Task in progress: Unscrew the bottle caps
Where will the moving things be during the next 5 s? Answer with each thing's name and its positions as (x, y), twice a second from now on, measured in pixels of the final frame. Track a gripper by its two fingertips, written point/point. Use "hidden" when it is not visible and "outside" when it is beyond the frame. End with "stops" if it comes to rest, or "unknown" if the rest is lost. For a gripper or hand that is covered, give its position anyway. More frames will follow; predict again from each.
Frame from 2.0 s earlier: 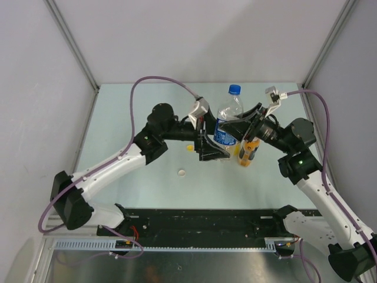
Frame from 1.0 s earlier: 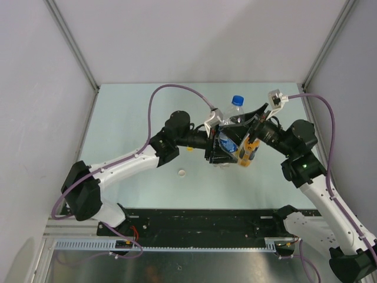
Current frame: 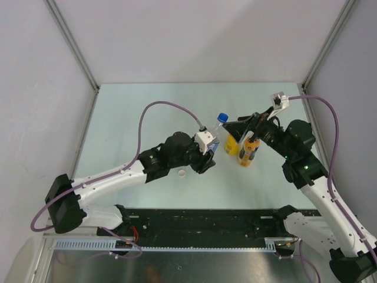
clear bottle with blue label: (211, 144) (206, 144) (204, 145) (203, 146) (203, 147) (206, 148) (210, 154) (212, 166) (213, 170) (218, 171) (214, 155)
blue bottle cap: (223, 118) (219, 120) (220, 123) (220, 124) (220, 124) (223, 124) (224, 128) (228, 136) (229, 142) (234, 146) (229, 131)
robot's left gripper: (208, 154)/(215, 163) (193, 149)/(202, 158) (191, 149)/(200, 158) (190, 149)/(199, 158) (190, 150)/(199, 158) (196, 150)/(205, 159) (206, 161)/(212, 172) (213, 177)/(214, 189) (215, 181)/(214, 193) (217, 181)/(217, 193) (209, 163)/(214, 173)
robot's right gripper: (224, 123)/(238, 118) (219, 121)/(231, 117) (216, 120)/(225, 119) (217, 119)/(221, 119) (218, 120)/(222, 119) (220, 118)/(224, 117) (221, 123)/(224, 120) (222, 137)/(223, 131) (224, 140)/(225, 134) (235, 134)/(244, 117) (237, 117)/(249, 112)

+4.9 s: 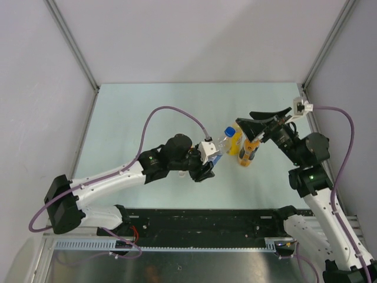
clear bottle with blue label: (214, 156) (211, 149) (206, 144) (206, 143) (206, 143) (206, 143) (211, 147) (214, 154) (216, 166) (220, 172) (220, 166)
blue bottle cap: (230, 131) (225, 124) (222, 122) (224, 121) (224, 122) (225, 122) (227, 124) (230, 129) (233, 138) (237, 148) (237, 142)
robot's left gripper: (210, 164)/(214, 175) (197, 150)/(205, 158) (192, 150)/(200, 159) (192, 149)/(201, 157) (193, 150)/(201, 158) (193, 149)/(201, 157) (198, 152)/(206, 161) (208, 162)/(214, 173) (217, 179)/(217, 191) (219, 182)/(217, 194) (218, 175)/(219, 187)
robot's right gripper: (238, 118)/(250, 112) (225, 118)/(236, 118) (220, 118)/(227, 119) (220, 118)/(226, 120) (219, 118)/(225, 120) (221, 117)/(225, 119) (225, 119)/(227, 119) (226, 123)/(227, 121) (229, 139)/(228, 133) (230, 148)/(228, 130) (241, 132)/(243, 115)

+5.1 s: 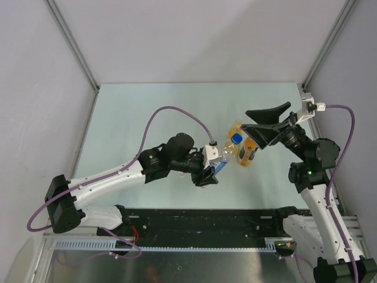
clear bottle with blue label: (220, 163) (211, 150) (207, 145) (206, 144) (205, 143) (206, 146) (210, 154) (211, 165) (211, 172) (213, 172) (210, 160)
blue bottle cap: (236, 139) (225, 126) (221, 122) (222, 123) (223, 124) (222, 123) (224, 128) (226, 137) (227, 145) (229, 146) (223, 135)
robot's left gripper: (216, 170)/(218, 182) (201, 151)/(209, 161) (192, 149)/(201, 157) (190, 148)/(199, 157) (191, 149)/(199, 157) (196, 150)/(205, 159) (206, 161)/(213, 171) (214, 175)/(214, 187) (215, 187)/(210, 198) (216, 185)/(212, 196) (216, 176)/(215, 187)
robot's right gripper: (243, 123)/(247, 111) (234, 112)/(243, 113) (221, 115)/(232, 117) (221, 120)/(224, 121) (221, 121)/(224, 121) (221, 119)/(224, 118) (221, 124)/(223, 122) (224, 136)/(225, 131) (225, 147)/(225, 141) (225, 152)/(227, 130) (235, 149)/(242, 124)

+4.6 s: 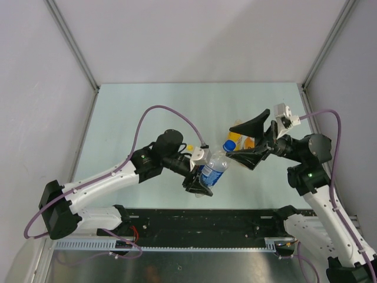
clear bottle with blue label: (213, 172) (208, 156) (203, 143) (202, 142) (205, 141) (208, 141) (210, 141) (212, 149) (216, 163) (218, 176) (218, 175)
blue bottle cap: (229, 146) (220, 130) (213, 118) (214, 118) (220, 119) (223, 120) (224, 120) (227, 126) (232, 137) (237, 151) (236, 150)
robot's left gripper: (216, 183)/(213, 194) (214, 171)/(215, 182) (196, 150)/(204, 158) (192, 148)/(201, 155) (193, 145)/(202, 152) (194, 146)/(202, 154) (193, 146)/(202, 153) (204, 150)/(212, 159) (216, 171)/(218, 183) (219, 186)/(216, 199) (219, 182)/(218, 195)
robot's right gripper: (227, 151)/(230, 129) (234, 139)/(243, 119) (225, 119)/(238, 114) (220, 117)/(233, 115) (217, 117)/(225, 117) (217, 117)/(224, 117) (219, 116)/(223, 116) (223, 117)/(227, 115) (225, 135)/(226, 129) (228, 150)/(227, 142) (228, 148)/(228, 125)

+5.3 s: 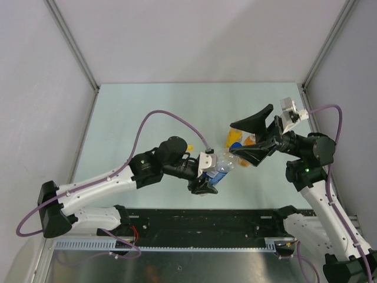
clear bottle with blue label: (218, 172) (215, 161) (213, 146) (213, 141) (212, 139) (212, 140) (222, 158) (215, 159) (201, 152) (181, 139) (180, 139)
blue bottle cap: (236, 148) (230, 137) (226, 122) (225, 118) (227, 117) (228, 118) (241, 112) (244, 112) (232, 124) (203, 150) (199, 163)
robot's left gripper: (219, 179)/(218, 191) (214, 168)/(216, 180) (202, 151)/(210, 160) (202, 146)/(211, 154) (199, 144)/(208, 152) (201, 146)/(209, 154) (211, 162)/(216, 173) (216, 171)/(218, 184) (204, 160)/(206, 172) (191, 150)/(195, 159) (191, 152)/(195, 160)
robot's right gripper: (230, 147)/(231, 124) (232, 139)/(234, 119) (231, 114)/(241, 109) (216, 112)/(230, 114) (224, 114)/(229, 114) (224, 115)/(229, 115) (237, 110)/(242, 110) (246, 108)/(250, 108) (232, 119)/(236, 119) (198, 151)/(202, 149) (192, 160)/(205, 154)

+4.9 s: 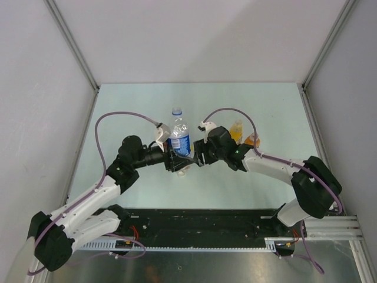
clear bottle with blue label: (180, 139) (183, 142) (190, 143) (207, 150) (209, 151) (209, 151) (210, 151) (219, 137) (260, 109) (266, 117) (266, 131)
robot's left gripper: (191, 151)/(194, 160) (192, 154)/(196, 162) (198, 157)/(200, 165) (213, 165)/(214, 174) (215, 167)/(216, 175) (214, 162)/(216, 176) (199, 148)/(208, 165) (191, 147)/(202, 162) (193, 153)/(204, 167) (193, 157)/(204, 171) (194, 160)/(204, 174)
robot's right gripper: (194, 160)/(204, 155) (194, 149)/(210, 142) (220, 126)/(232, 121) (217, 126)/(222, 121) (214, 125)/(216, 122) (215, 123)/(215, 123) (217, 127)/(218, 126) (231, 112)/(233, 111) (285, 92)/(289, 93) (290, 96)/(295, 98) (275, 111)/(279, 113)

